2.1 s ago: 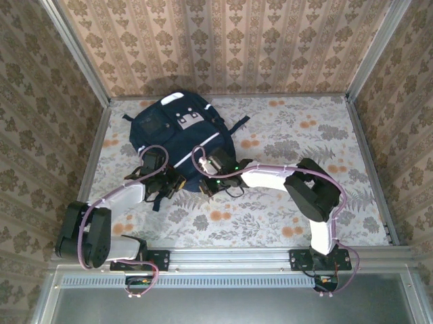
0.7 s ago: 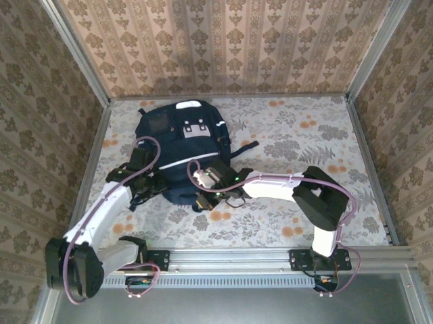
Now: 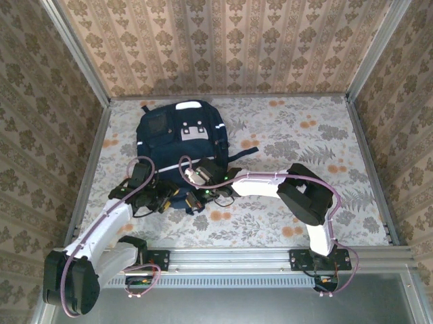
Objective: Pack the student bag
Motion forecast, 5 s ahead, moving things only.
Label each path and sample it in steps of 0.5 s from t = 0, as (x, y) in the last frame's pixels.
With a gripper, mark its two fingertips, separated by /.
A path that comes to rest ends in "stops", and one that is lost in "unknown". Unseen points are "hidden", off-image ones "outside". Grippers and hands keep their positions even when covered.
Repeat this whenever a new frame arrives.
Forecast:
navy blue backpack: (183, 152) (183, 152) (183, 151) (183, 150) (183, 148) (180, 148) (177, 147) (176, 146) (175, 147) (174, 149) (173, 151)
robot's left gripper: (169, 202)/(176, 191) (170, 199)/(176, 188) (171, 194)/(172, 192) (172, 193)/(172, 193) (171, 190)/(171, 190) (155, 186)/(157, 182) (153, 186)/(158, 176) (166, 186)/(169, 181) (164, 183)/(164, 183) (157, 186)/(157, 186) (146, 187)/(152, 179)
robot's right gripper: (189, 201)/(189, 201) (189, 201)/(189, 201) (188, 200)/(189, 200) (195, 201)/(195, 200) (206, 195)/(206, 195) (201, 192)/(202, 191) (184, 192)/(185, 191) (184, 192)/(184, 192) (189, 193)/(189, 193) (198, 193)/(198, 192) (189, 191)/(190, 191)

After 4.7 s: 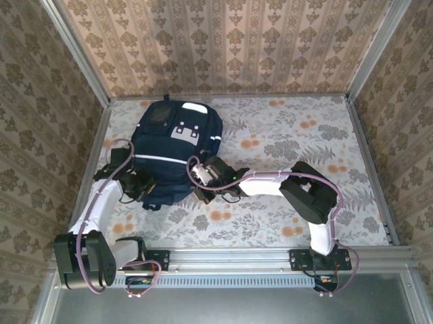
navy blue backpack: (173, 151) (173, 151) (174, 151) (173, 151) (173, 151) (173, 150) (171, 149) (170, 148) (170, 148) (178, 145) (195, 143)
robot's left gripper: (151, 187)/(152, 186) (153, 187)/(161, 178) (168, 188)/(175, 180) (173, 193)/(180, 183) (174, 198)/(180, 188) (177, 190)/(177, 190) (167, 185)/(167, 185) (162, 185)/(162, 185) (162, 186)/(162, 186) (187, 182)/(187, 182) (224, 171)/(224, 171)
robot's right gripper: (197, 193)/(197, 193) (189, 192)/(190, 191) (192, 192)/(192, 192) (191, 192)/(191, 191) (190, 191)/(191, 191) (192, 194)/(192, 193) (196, 189)/(196, 189) (205, 177)/(205, 177) (210, 170)/(210, 170) (221, 158)/(228, 158) (265, 145)/(276, 147)

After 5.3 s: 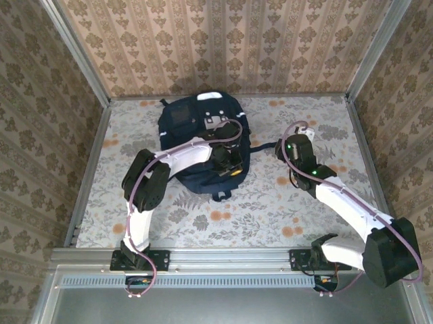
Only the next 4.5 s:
navy blue backpack: (205, 142) (214, 146) (221, 148) stops
robot's left gripper: (238, 172)/(238, 172) (237, 176)/(257, 168) (142, 144)/(167, 141) (123, 164)/(147, 160) (128, 161)/(151, 158) (125, 156)/(148, 154) (133, 152)/(156, 152) stops
robot's right gripper: (282, 142)/(293, 146) (275, 139)/(299, 144) (295, 143)/(321, 145) (297, 151)/(322, 153) (296, 154)/(319, 156) (296, 153)/(320, 155) (293, 145)/(316, 146) stops

